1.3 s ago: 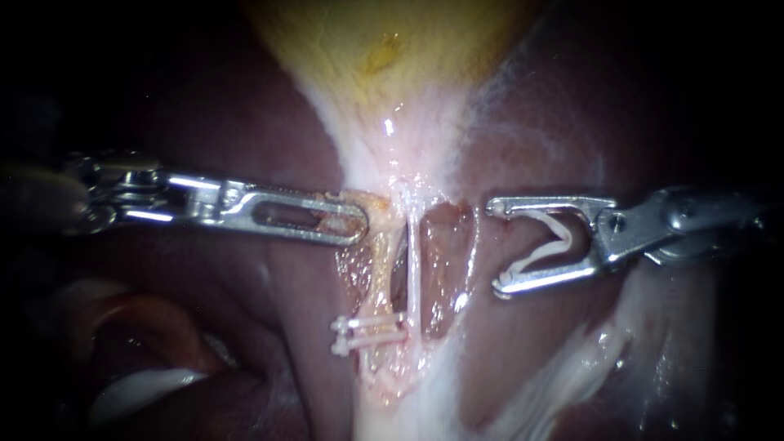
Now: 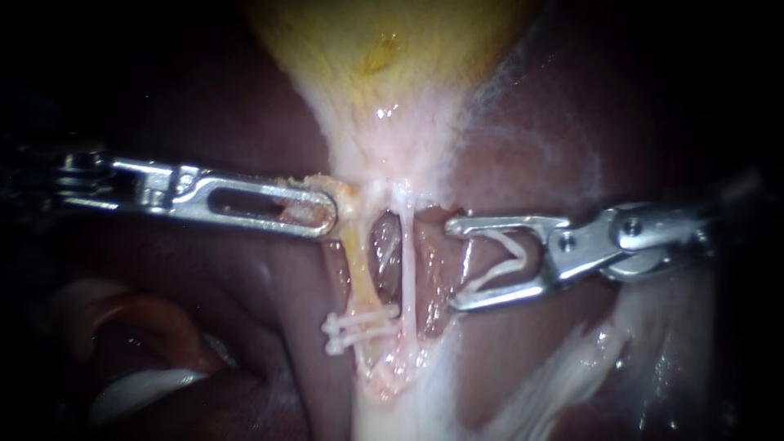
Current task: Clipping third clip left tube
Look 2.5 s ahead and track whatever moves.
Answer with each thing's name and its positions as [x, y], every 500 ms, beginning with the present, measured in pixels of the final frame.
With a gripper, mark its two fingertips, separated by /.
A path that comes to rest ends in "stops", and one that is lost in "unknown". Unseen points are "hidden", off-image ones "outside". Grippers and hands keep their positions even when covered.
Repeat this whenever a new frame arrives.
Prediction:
white surgical clip: [495, 261] [451, 275] [407, 290] [371, 298] [365, 280] [360, 266]
right gripper: [447, 227]/[452, 304] [407, 244]/[409, 320] [367, 261]/[366, 336] [334, 272]/[330, 344] [326, 259]/[322, 316] [320, 249]/[315, 294]

